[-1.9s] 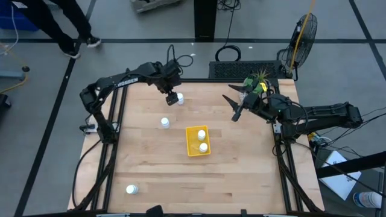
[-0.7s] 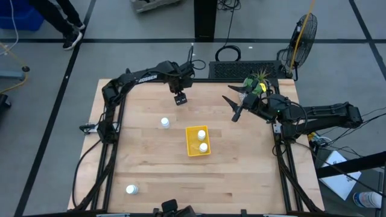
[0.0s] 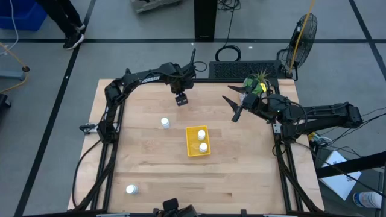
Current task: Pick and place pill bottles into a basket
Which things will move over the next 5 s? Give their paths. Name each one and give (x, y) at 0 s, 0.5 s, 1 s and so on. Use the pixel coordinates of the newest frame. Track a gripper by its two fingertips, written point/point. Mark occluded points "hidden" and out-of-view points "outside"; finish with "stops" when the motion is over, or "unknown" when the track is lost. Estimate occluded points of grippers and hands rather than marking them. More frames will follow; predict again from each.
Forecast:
white pill bottle: hidden hidden hidden hidden hidden hidden hidden hidden (185, 102) (186, 123) (189, 133)
robot's left gripper: (179, 92)/(182, 100) (181, 94)/(183, 102) (179, 94)/(181, 102) (179, 94)/(182, 102) (180, 94)/(182, 102) (179, 96)/(181, 104) (180, 96)/(182, 104) (182, 98)/(183, 103) (183, 96)/(184, 102) (184, 118)/(184, 125) (188, 130)/(188, 137)
robot's right gripper: (223, 95)/(228, 86) (223, 95)/(228, 86) (223, 95)/(228, 86) (223, 95)/(228, 86) (223, 95)/(228, 86) (223, 95)/(228, 86) (223, 95)/(228, 86) (223, 95)/(228, 86) (224, 93)/(230, 85) (230, 90)/(236, 82) (229, 91)/(235, 83)

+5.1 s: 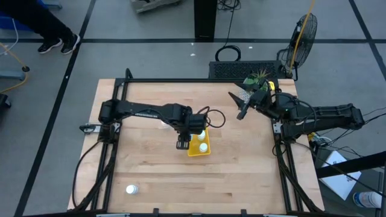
robot's left gripper: (189, 130)/(188, 137) (191, 127)/(191, 134) (191, 128)/(191, 134) (192, 130)/(191, 136) (192, 130)/(191, 136) (191, 132)/(190, 137) (190, 131)/(189, 138) (191, 125)/(190, 139) (174, 111)/(174, 127) (156, 108)/(159, 122) (159, 109)/(163, 121)

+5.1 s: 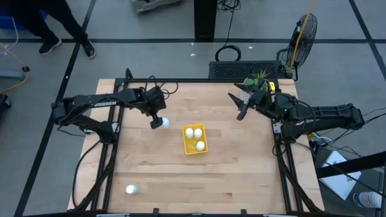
robot's left gripper: (160, 110)/(163, 122) (163, 112)/(166, 125) (161, 111)/(164, 123) (163, 114)/(166, 127) (165, 115)/(167, 127) (164, 115)/(166, 128) (163, 117)/(164, 127) (165, 119)/(166, 125) (166, 118)/(168, 125) stops

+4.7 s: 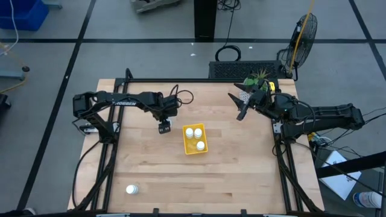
white pill bottle: (167, 122) (167, 122) (167, 123) (170, 123) (174, 124) (181, 133) (187, 142) stops
robot's left gripper: (166, 117)/(168, 125) (167, 118)/(168, 125) (168, 119)/(168, 124) (167, 121)/(167, 127) (176, 120)/(176, 127) (183, 134)/(182, 140) (187, 137)/(186, 143) (190, 134)/(188, 140) (188, 136)/(186, 142) stops

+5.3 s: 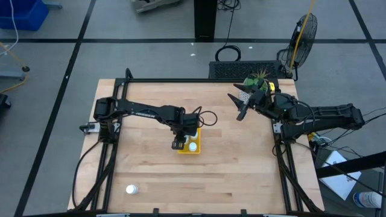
robot's left gripper: (185, 134)/(184, 140) (185, 133)/(184, 142) (186, 126)/(184, 141) (170, 126)/(168, 141) (155, 142)/(157, 159) (134, 160)/(139, 176) (127, 180)/(130, 197) (127, 179)/(130, 196) (129, 179)/(131, 196) (131, 180)/(133, 198) (131, 181)/(133, 198)

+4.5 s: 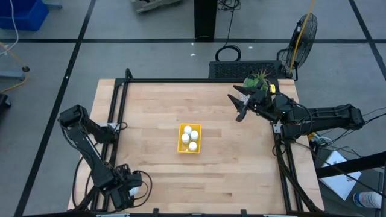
white pill bottle: (132, 189) (132, 189) (132, 189) (133, 189) (133, 189) (133, 189) hidden (165, 149) (176, 136) (183, 139) (183, 145)
robot's left gripper: (131, 180)/(133, 198) (131, 181)/(133, 198) (131, 181)/(134, 198) (130, 181)/(133, 198) (130, 184)/(132, 196) (135, 183)/(135, 190) (150, 170)/(150, 177) (163, 142)/(164, 149) (173, 131)/(172, 138) (180, 134)/(179, 141) (183, 140)/(181, 147)

